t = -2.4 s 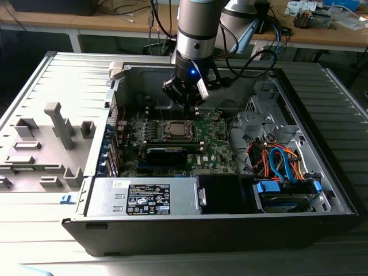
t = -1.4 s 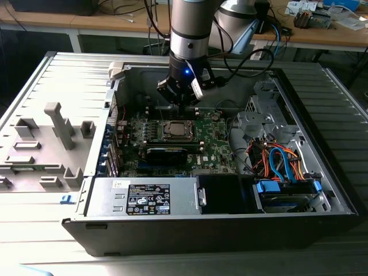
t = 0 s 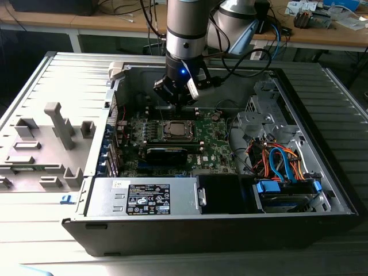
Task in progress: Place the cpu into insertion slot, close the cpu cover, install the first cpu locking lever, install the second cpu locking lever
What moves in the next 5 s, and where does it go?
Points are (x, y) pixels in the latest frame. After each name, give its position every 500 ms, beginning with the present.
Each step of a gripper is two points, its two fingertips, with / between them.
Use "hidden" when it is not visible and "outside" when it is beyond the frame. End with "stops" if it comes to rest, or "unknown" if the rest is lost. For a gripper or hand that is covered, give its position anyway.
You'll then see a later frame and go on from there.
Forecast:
gripper: (178, 114)/(178, 114) (177, 114)/(177, 114) (177, 114)/(177, 114) (176, 114)/(176, 114) (175, 114)/(175, 114) (175, 114)/(175, 114) (174, 114)/(173, 114) (173, 114)/(172, 114) stops

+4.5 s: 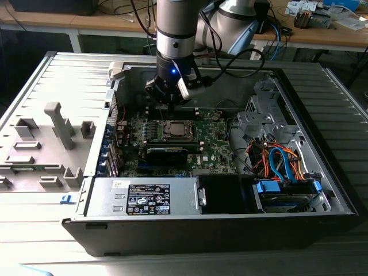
gripper: (171, 114)/(171, 114) (170, 114)/(170, 114) (169, 114)/(169, 114) (168, 114)/(168, 114) (167, 114)/(167, 114) (166, 114)/(165, 114) (165, 114)/(165, 114) (165, 114)/(164, 114) stops

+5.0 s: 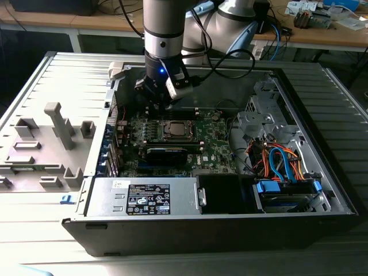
gripper: (162, 114)/(162, 114) (160, 114)/(160, 114) (159, 114)/(159, 114) (158, 114)/(158, 114) (157, 114)/(157, 114) (156, 114)/(155, 114) (155, 113)/(155, 113) (153, 111)/(153, 111) (153, 109)/(153, 109) stops

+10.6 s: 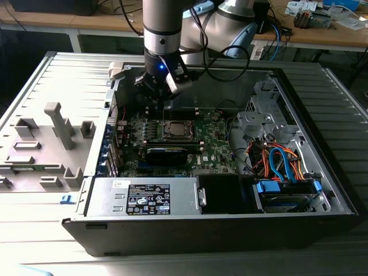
metal CPU locking lever: (163, 110) (168, 111) (171, 113) stops

